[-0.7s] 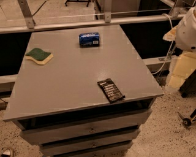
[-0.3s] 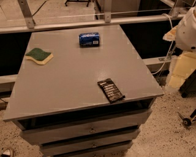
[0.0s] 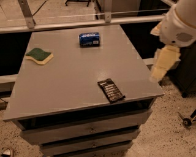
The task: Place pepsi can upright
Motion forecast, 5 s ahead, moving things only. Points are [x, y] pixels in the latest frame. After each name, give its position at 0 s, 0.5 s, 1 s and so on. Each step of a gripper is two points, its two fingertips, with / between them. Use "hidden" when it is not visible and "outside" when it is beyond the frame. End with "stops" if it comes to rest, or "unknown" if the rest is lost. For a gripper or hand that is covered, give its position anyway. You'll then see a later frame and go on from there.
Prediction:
blue pepsi can: [89, 40] [89, 40] [89, 40] [89, 40] [89, 40] [89, 40] [89, 40] [89, 40] [89, 39] [90, 36] [93, 31]
robot gripper: [154, 81]/[151, 33] [124, 66]/[129, 28] [111, 61]/[118, 27] [100, 59]/[109, 28] [83, 55]/[92, 29] [77, 53]/[86, 30] [76, 52]/[84, 31] [78, 52]/[84, 34] [80, 48]/[85, 35] [82, 43]/[86, 32] [83, 37]/[87, 26]

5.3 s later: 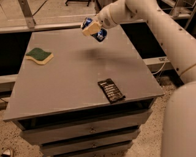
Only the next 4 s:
blue pepsi can: [94, 30] [98, 30] [100, 33] [102, 37] [105, 41] [107, 42] [109, 42] stops
robot gripper: [84, 34]/[87, 23] [88, 32]/[92, 22] [91, 34]/[94, 24] [94, 37]/[97, 27] [98, 39]/[101, 31] [100, 40]/[104, 33] [102, 41]/[106, 34] [111, 45]/[117, 29] [119, 48]/[129, 23]

